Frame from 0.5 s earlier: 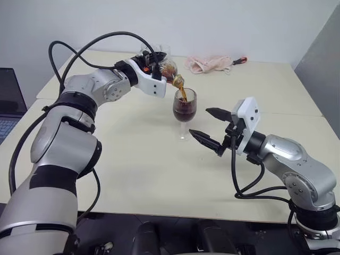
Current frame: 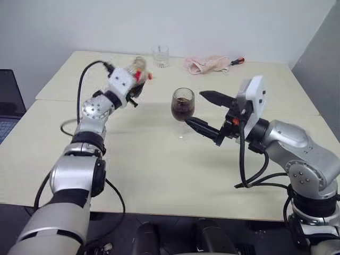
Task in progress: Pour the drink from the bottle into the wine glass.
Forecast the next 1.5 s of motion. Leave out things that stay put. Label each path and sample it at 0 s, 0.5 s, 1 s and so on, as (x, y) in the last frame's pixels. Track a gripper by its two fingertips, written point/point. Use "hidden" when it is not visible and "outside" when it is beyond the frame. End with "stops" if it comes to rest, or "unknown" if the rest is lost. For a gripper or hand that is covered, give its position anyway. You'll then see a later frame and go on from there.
clear plastic drink bottle: (138, 75) (128, 92) (126, 102) (123, 113)
left gripper: (129, 72)/(145, 82) (115, 88)/(135, 94) (107, 97)/(128, 104) (99, 105)/(120, 114)
right gripper: (184, 119)/(199, 93) (178, 118)/(192, 91) (175, 122)/(189, 96) (173, 126)/(185, 101)

